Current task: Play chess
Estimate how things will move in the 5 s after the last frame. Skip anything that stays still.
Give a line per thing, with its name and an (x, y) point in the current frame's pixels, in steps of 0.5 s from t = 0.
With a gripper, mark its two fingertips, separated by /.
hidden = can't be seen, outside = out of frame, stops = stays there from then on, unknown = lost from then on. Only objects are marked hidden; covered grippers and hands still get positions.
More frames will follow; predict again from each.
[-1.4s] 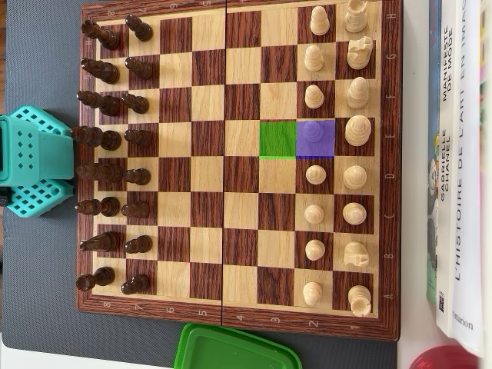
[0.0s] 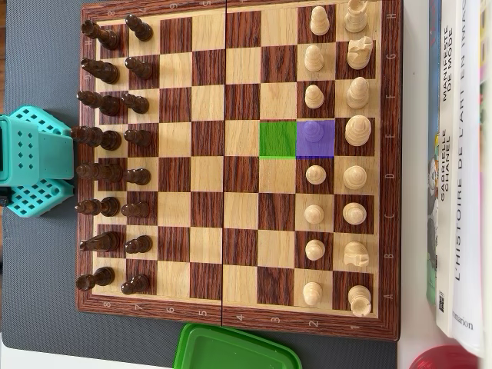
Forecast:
gripper: outside outside outside outside outside outside (102, 30)/(103, 82) (208, 97)/(211, 129) (232, 115)/(232, 147) (277, 121)/(274, 149) (306, 117)/(302, 145)

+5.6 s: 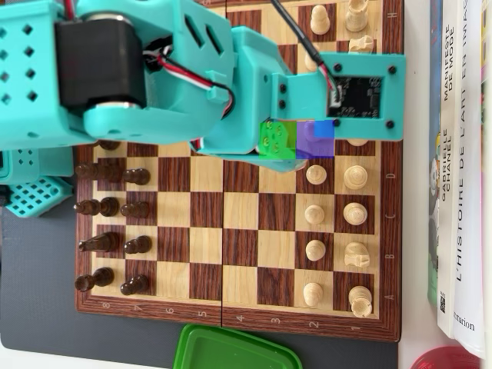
white chess pawn: (314, 132) (314, 132) (314, 132) (314, 132) (314, 132) (314, 132) (314, 132) (310, 132) (290, 137) (266, 138) (269, 139)
gripper: (312, 113)/(309, 140) (321, 114)/(318, 140) (325, 115)/(322, 140) (324, 114)/(323, 127) (324, 114)/(323, 127) (322, 117)/(320, 129) (321, 117)/(320, 125) (321, 117)/(321, 120) (294, 122)/(294, 126) (268, 126)/(267, 129) (271, 127)/(271, 130)

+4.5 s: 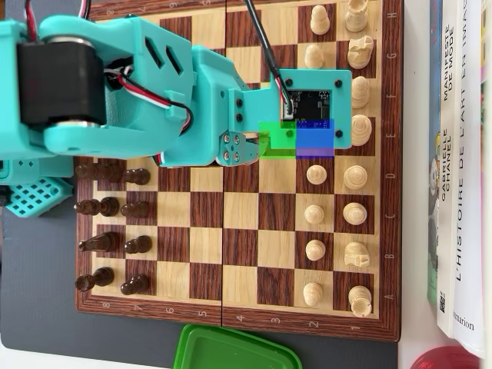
gripper: (268, 126)/(267, 129) (271, 127)/(271, 130) (273, 127)/(273, 130) (275, 127)/(275, 130) (275, 127)/(275, 130) (275, 127)/(275, 136) (276, 127)/(276, 142) (276, 127)/(276, 143) (270, 135)/(269, 152) (231, 134)/(230, 155) (189, 153)/(187, 178)

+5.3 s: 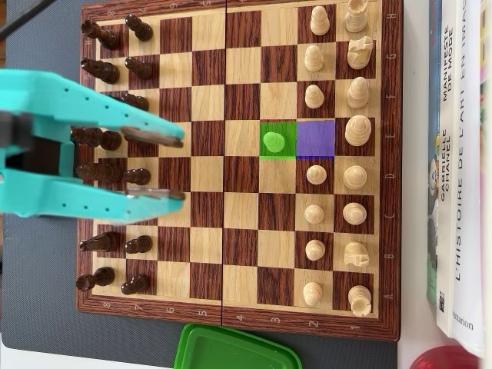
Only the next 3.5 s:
gripper: (193, 149)/(192, 175) (95, 110)/(95, 144) outside outside outside outside stops

